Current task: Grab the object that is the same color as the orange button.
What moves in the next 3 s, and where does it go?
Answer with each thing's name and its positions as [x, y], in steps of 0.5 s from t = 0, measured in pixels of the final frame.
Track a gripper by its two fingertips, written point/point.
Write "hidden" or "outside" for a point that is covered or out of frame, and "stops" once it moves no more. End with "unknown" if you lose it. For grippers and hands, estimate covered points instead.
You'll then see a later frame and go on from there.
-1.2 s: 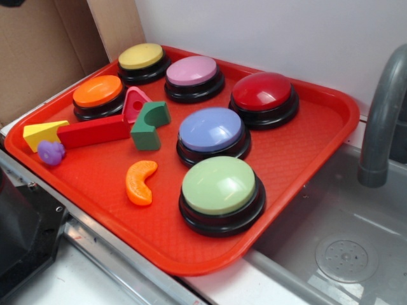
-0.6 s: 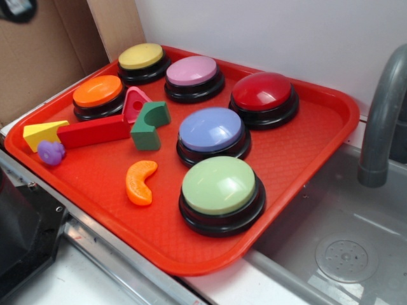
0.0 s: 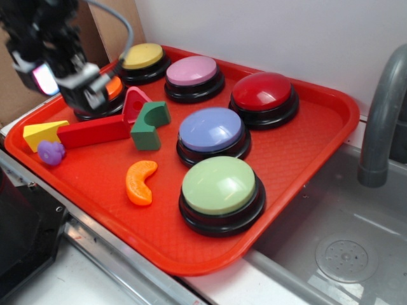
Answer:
orange toy fruit slice: [140, 182] [138, 182] [131, 183] [128, 182] [127, 181] [116, 146] [105, 105]
robot's right gripper: [61, 94]/[98, 105] [97, 157]/[138, 168] [111, 171]/[153, 180] [124, 174]/[158, 179] [128, 175]/[152, 179] [121, 138]/[145, 144] [104, 64]/[126, 71]

